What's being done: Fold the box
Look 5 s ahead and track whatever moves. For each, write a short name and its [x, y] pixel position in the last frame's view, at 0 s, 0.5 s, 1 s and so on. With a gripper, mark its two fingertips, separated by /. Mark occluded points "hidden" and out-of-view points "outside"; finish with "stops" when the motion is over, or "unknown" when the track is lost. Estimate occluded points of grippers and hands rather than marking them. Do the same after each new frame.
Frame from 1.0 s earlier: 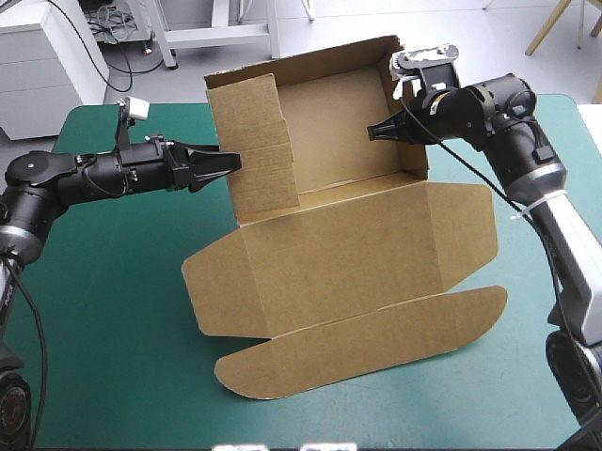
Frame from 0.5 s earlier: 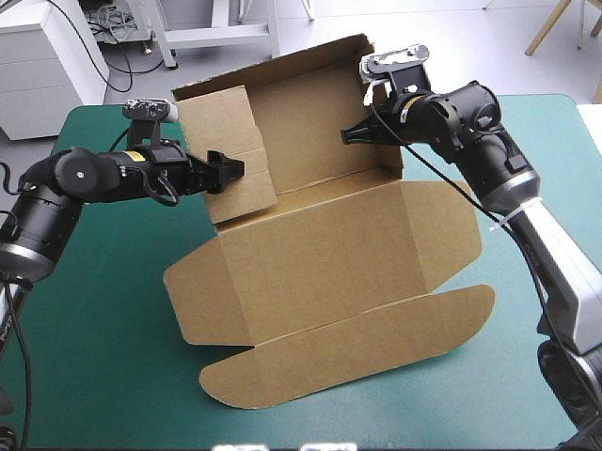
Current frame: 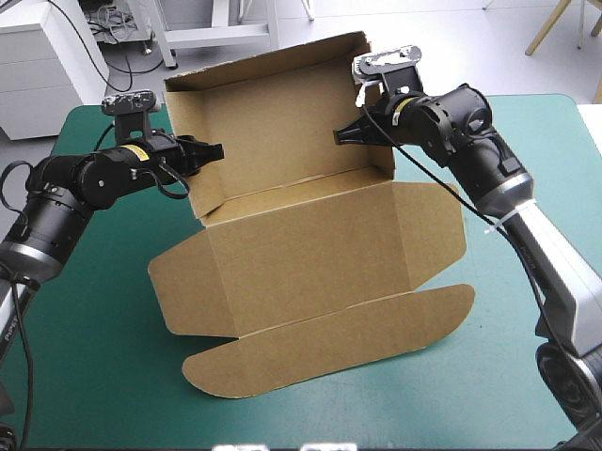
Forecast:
brown cardboard box: [306, 225] [316, 249] [326, 274] [334, 290] [337, 293] [340, 296] [341, 298] [341, 298] [341, 298] [341, 298] [360, 295]
left gripper: [186, 163]/[196, 168] [207, 174]/[217, 177] [227, 184]/[239, 185] [239, 192]/[255, 194] [236, 199]/[264, 203] [233, 206]/[273, 212] [218, 183]/[263, 194] [184, 113]/[225, 136] [148, 160]/[176, 197] [119, 259]/[136, 309] [109, 286]/[125, 340]
right gripper: [369, 141]/[378, 139] [381, 160]/[391, 159] [392, 180]/[403, 178] [398, 193]/[413, 192] [392, 198]/[420, 195] [386, 202]/[426, 197] [388, 196]/[435, 190] [403, 173]/[448, 165] [397, 181]/[441, 172] [383, 201]/[427, 194] [398, 197]/[422, 193]

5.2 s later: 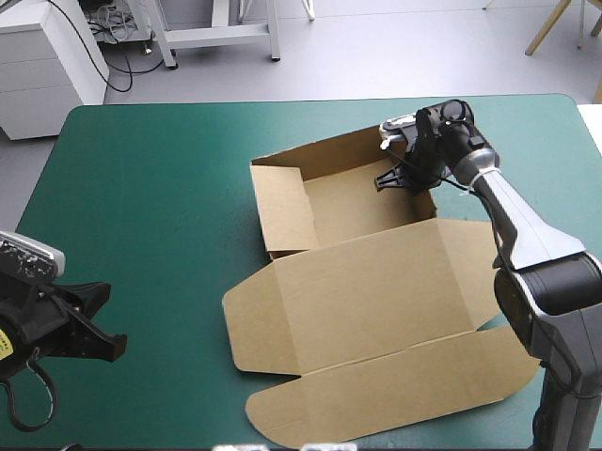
brown cardboard box: [373, 293] [464, 260] [540, 233] [539, 236] stops
left gripper: [109, 286]/[125, 340] [112, 287]/[127, 341] [114, 288]/[128, 341] [113, 289]/[127, 343] [112, 290]/[126, 346] [116, 300]/[129, 361] [124, 324]/[138, 396] [129, 344]/[143, 422] [122, 349]/[137, 431] stops
right gripper: [411, 191]/[421, 188] outside outside outside outside [495, 178]/[533, 157] [453, 294]/[474, 251] [469, 356]/[492, 287] [479, 405]/[504, 319] [486, 408]/[516, 326] [474, 392]/[504, 322]

